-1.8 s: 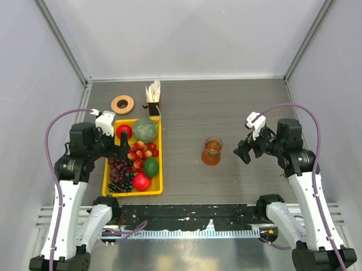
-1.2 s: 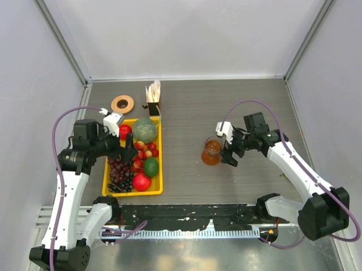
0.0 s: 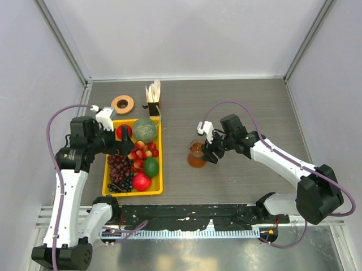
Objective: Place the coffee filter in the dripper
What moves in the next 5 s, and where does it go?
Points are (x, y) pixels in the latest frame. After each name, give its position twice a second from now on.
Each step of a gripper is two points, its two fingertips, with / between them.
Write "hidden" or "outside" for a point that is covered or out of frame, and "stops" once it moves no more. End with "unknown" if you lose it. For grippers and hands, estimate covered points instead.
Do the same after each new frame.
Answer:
wooden ring holder: (122, 104) (122, 104) (122, 104) (122, 104) (122, 104) (123, 104) (122, 103) (117, 90) (144, 102) (179, 130) (190, 139)
robot's left gripper: (116, 142)/(134, 145) (102, 117)/(119, 112) (99, 98)/(113, 90) (105, 106)/(116, 96) (108, 112)/(117, 101) (115, 111)/(121, 101) (118, 104)/(119, 103) (112, 99)/(112, 98) (128, 93)/(128, 93) (174, 135)/(174, 136) (179, 139)/(179, 139)
robot's right gripper: (203, 159)/(207, 148) (204, 159)/(212, 143) (210, 152)/(220, 137) (211, 153)/(220, 139) (211, 153)/(220, 139) (211, 153)/(220, 140) (211, 154)/(220, 140) (214, 149)/(224, 136) (221, 135)/(232, 120) (218, 145)/(222, 129) (211, 149)/(212, 136)

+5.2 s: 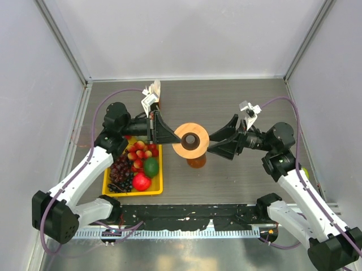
wooden ring holder: (191, 141) (192, 141) (194, 145) (198, 144) stops
robot's left gripper: (181, 139)/(181, 140) (182, 139)/(182, 140) (176, 130)/(178, 133) (173, 126)/(176, 129) stops
robot's right gripper: (208, 148)/(208, 137) (206, 142)/(207, 139) (208, 142)/(208, 142) (213, 140)/(213, 140) (211, 141)/(211, 142) (209, 141)/(210, 141) (209, 140)/(210, 140) (210, 139)/(211, 141) (210, 140)/(213, 143) (215, 142)/(219, 143) (212, 145)/(215, 146)

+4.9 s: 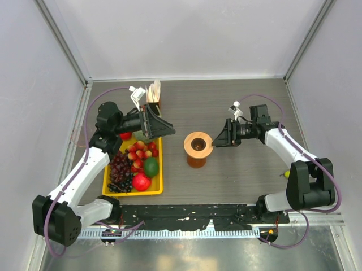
clear pink cone dripper: (87, 137) (87, 137) (87, 137) (87, 137) (87, 137) (87, 137) (87, 137) (85, 128) (83, 115) (142, 125) (184, 132)
robot's left gripper: (172, 126)/(175, 130) (172, 127)/(175, 130) (172, 126)/(175, 130) (142, 123)/(155, 130) (81, 145)/(97, 136) (72, 158)/(83, 144) (70, 151)/(77, 139) (78, 143)/(79, 141) (73, 122)/(73, 122) (146, 116)/(146, 116) (182, 126)/(182, 126)
robot's right gripper: (212, 144)/(216, 145) (211, 144)/(213, 145) (210, 144)/(213, 145) (217, 134)/(225, 133) (224, 133)/(235, 128) (223, 136)/(234, 131) (224, 136)/(234, 131) (223, 136)/(234, 132) (224, 136)/(235, 131) (228, 139)/(239, 130) (228, 143)/(240, 133)

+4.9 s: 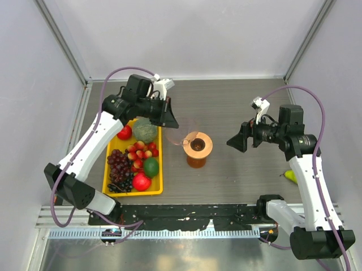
clear pink cone dripper: (182, 132) (193, 135) (198, 134) stops
robot's left gripper: (178, 126)/(178, 126) (189, 131)/(189, 131) (194, 128)/(194, 128) (195, 129)/(195, 129) (195, 131)/(196, 131) (187, 123)/(199, 129) (170, 120)/(179, 132) (184, 123)/(187, 136) (178, 127)/(184, 134) (178, 129)/(184, 130) (181, 132)/(186, 133)
robot's right gripper: (228, 142)/(240, 133) (228, 144)/(240, 134) (229, 144)/(241, 134) (229, 144)/(241, 134) (229, 144)/(241, 134) (229, 144)/(240, 134) (224, 140)/(232, 125) (216, 140)/(222, 124) (217, 133)/(225, 127) (216, 131)/(222, 129) (215, 133)/(219, 132)

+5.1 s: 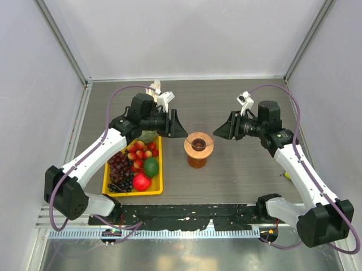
robot's left gripper: (182, 133)/(187, 134) (185, 137)/(190, 137) (185, 137)/(190, 138) (187, 137)/(190, 138) (188, 138)/(190, 139) (188, 138)/(191, 139) (189, 138)/(191, 139) (189, 139)/(192, 139) (190, 139)/(193, 139) stops

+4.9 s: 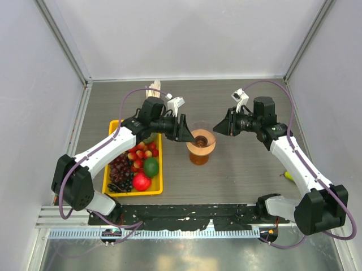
robot's left gripper: (189, 139)/(195, 140) (187, 139)/(194, 141) (187, 137)/(195, 138) (189, 137)/(195, 138) (187, 137)/(196, 139) (189, 127)/(199, 130) (150, 96)/(161, 99) (140, 90)/(146, 91) (142, 84)/(146, 84) stops
robot's right gripper: (213, 130)/(215, 129) (212, 134)/(216, 132) (211, 133)/(215, 131) (211, 133)/(213, 132) (210, 134)/(215, 132) (209, 129)/(217, 126) (216, 123)/(228, 113) (220, 125)/(234, 115) stops

